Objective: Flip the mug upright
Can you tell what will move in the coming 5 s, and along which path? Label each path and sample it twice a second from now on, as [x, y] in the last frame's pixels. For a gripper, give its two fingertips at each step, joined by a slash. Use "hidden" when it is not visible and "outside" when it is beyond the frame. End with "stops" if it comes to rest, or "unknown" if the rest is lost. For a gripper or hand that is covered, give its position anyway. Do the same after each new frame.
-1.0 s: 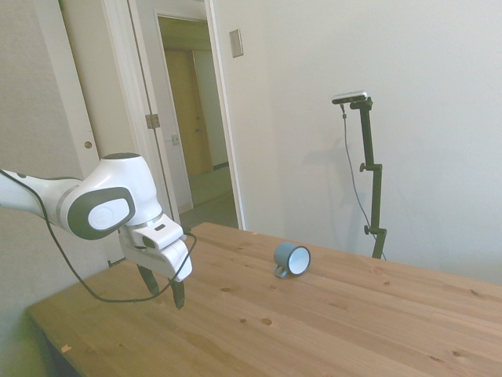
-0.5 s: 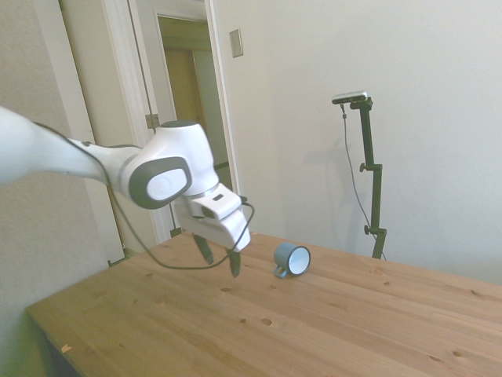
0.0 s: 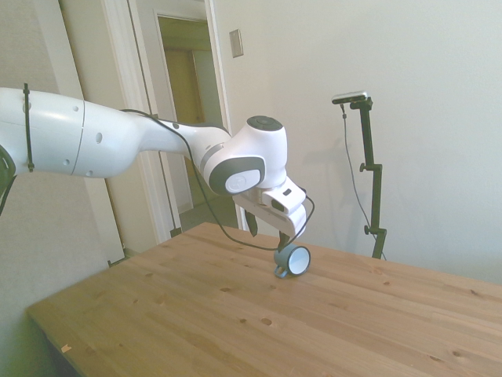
blue enamel mug: [292, 260] [292, 260] [292, 260] [292, 260] [292, 260] [292, 260] [293, 257] [294, 250] [294, 235] [300, 262] [305, 284]
gripper: [283, 251]/[260, 236] [315, 262]/[293, 241] [320, 263]/[300, 242] [311, 259]/[293, 238] [306, 260]/[288, 239] [301, 259]/[289, 244] [294, 250]/[291, 246] [292, 242]/[292, 242] [285, 219]/[285, 219] [291, 250]/[291, 250] [295, 272]/[295, 272]

